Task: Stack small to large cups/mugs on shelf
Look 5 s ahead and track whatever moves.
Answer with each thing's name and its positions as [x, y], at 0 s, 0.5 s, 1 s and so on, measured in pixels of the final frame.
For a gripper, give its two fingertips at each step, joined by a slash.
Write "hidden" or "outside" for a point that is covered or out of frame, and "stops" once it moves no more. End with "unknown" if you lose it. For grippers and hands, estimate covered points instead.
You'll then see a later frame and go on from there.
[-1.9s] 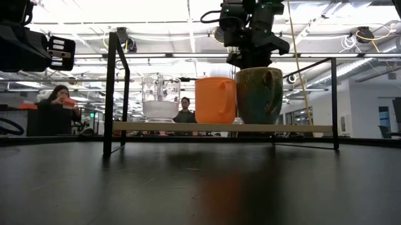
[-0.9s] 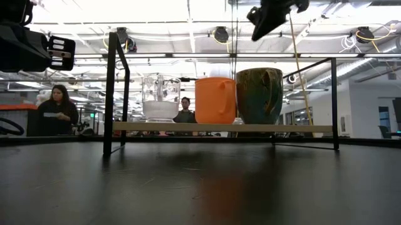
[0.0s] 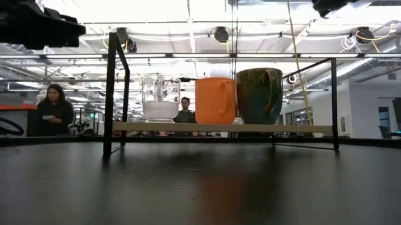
left gripper: [85, 29]/[76, 22] [98, 19]/[92, 16] [96, 24]/[92, 22] [88, 29]/[85, 27] [84, 24]/[81, 22] [82, 22]/[78, 21] [81, 32]/[76, 28] [81, 41]/[75, 35] [80, 51]/[73, 43] [96, 61]/[91, 58] [103, 73]/[99, 71]
right gripper: [321, 17]/[318, 11] [335, 28]/[340, 29] [346, 21]/[350, 22] [351, 16]/[355, 17] [361, 5]/[365, 8] [351, 12]/[355, 13] [338, 19]/[342, 20] [325, 26]/[329, 27] [312, 33]/[316, 34] [312, 41]/[316, 43] [311, 42]/[315, 44]

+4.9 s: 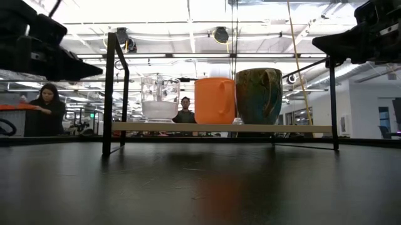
wooden shelf with black metal frame: [222, 126] [214, 126] [211, 127] stops
clear glass mug: [161, 99] [155, 99] stops
orange mug: [216, 101] [209, 101] stops
large green ceramic mug: [259, 96] [253, 96] [249, 97] stops
left gripper: [103, 71]/[98, 69] [104, 79]/[100, 77] [102, 78]/[99, 76] [104, 87]/[100, 84] [104, 84]/[94, 75] [103, 77]/[88, 64] [100, 56]/[78, 46] [89, 41]/[67, 34] stops
right gripper: [312, 41]/[316, 43] [309, 47]/[313, 49] [308, 57]/[311, 58] [305, 64]/[308, 65] [310, 53]/[319, 57] [316, 46]/[331, 52] [318, 39]/[333, 47] [323, 26]/[337, 35] stops

